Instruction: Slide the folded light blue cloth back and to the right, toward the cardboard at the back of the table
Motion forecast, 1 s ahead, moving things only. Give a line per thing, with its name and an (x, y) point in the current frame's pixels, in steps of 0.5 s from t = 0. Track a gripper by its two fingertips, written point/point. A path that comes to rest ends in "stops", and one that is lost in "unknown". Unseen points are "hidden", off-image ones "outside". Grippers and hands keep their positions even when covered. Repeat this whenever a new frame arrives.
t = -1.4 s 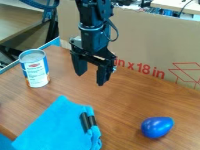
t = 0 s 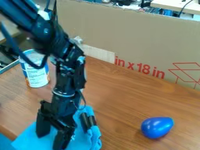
folded light blue cloth: (62, 133) (83, 117) (102, 99)
black robot gripper: (40, 137)/(58, 149) (64, 116)/(81, 126) (85, 97)/(101, 105)

